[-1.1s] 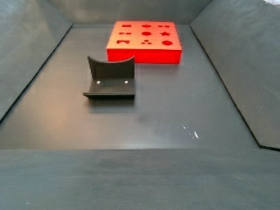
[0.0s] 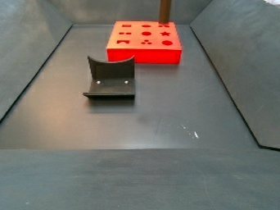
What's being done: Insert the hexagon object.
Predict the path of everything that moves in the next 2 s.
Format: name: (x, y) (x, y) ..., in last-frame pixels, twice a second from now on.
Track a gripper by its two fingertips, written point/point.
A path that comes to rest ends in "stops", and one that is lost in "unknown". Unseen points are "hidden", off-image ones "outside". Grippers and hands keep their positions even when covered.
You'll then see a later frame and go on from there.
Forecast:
brown hexagonal peg: (165, 4) (167, 17) (168, 26) (168, 33) (167, 41)
robot gripper: outside (163, 11)/(173, 10) (164, 20)/(174, 18) (163, 28)/(173, 26) (163, 36)/(173, 33)

